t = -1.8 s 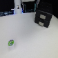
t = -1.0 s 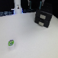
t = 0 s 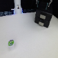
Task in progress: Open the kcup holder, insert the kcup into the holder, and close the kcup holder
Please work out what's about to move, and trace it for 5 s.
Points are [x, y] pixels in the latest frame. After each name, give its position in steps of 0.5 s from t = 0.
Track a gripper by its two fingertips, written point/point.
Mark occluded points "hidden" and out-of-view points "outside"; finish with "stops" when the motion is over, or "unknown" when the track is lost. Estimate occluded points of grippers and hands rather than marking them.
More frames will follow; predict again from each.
black k-cup holder drawer with silver handle: [44, 15] [44, 15] [44, 15] [44, 15] [44, 15] [44, 15] [43, 16] [43, 18] [43, 19] [42, 21] [42, 22]
robot gripper with teal finger pads: [38, 7]/[46, 10] [39, 9]/[47, 12] [40, 14]/[47, 16] [40, 16]/[47, 18] [39, 18]/[46, 20] [40, 18]/[45, 20] [39, 20]/[45, 22] [38, 23]/[44, 25] [37, 24]/[44, 27] [36, 27]/[43, 31] [34, 28]/[42, 34]

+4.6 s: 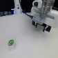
robot gripper with teal finger pads: [36, 28]/[43, 31] [34, 29]/[41, 34] [31, 30]/[39, 37] [27, 31]/[34, 41] [20, 35]/[24, 44] [13, 39]/[15, 49] [11, 41]/[11, 52] [11, 42]/[10, 53] [11, 42]/[11, 53] [11, 42]/[11, 53] [11, 42]/[11, 53]

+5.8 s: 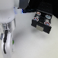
white k-cup with green lid: [11, 45] [13, 43] [17, 36] [23, 25] [32, 17] [40, 11] [44, 11] [45, 12] [45, 13] [45, 14] [44, 15]
robot gripper with teal finger pads: [11, 43]/[11, 51] [12, 42]/[12, 47] [16, 34]/[17, 39] [23, 23]/[25, 28] [31, 14]/[35, 18] [37, 10]/[43, 12] [42, 10]/[47, 12] [42, 11]/[48, 13] [42, 12]/[48, 14] [42, 13]/[47, 15] [42, 14]/[47, 15]

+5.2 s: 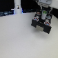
white k-cup with green lid: [44, 15] [44, 15] [43, 18] [42, 19] [42, 19] [42, 19] [42, 19] [42, 19] hidden hidden hidden
black k-cup holder drawer with silver handle: [42, 22] [42, 22] [42, 23] [42, 23] [42, 23] [42, 23] [42, 23] [42, 23] [42, 23] [42, 22] [42, 21]
robot gripper with teal finger pads: [42, 14]/[47, 16] [41, 14]/[46, 16] [41, 17]/[46, 19] [40, 17]/[46, 19] [40, 16]/[48, 19] [39, 14]/[49, 17] [38, 16]/[49, 18] [37, 21]/[48, 24] [37, 27]/[48, 30] [36, 29]/[46, 31] [38, 28]/[46, 29]

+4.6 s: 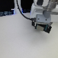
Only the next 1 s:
black k-cup holder drawer with silver handle: [42, 22] [43, 20] [43, 18]
robot gripper with teal finger pads: [36, 29]/[45, 30] [38, 28]/[46, 28] [42, 26]/[49, 26]

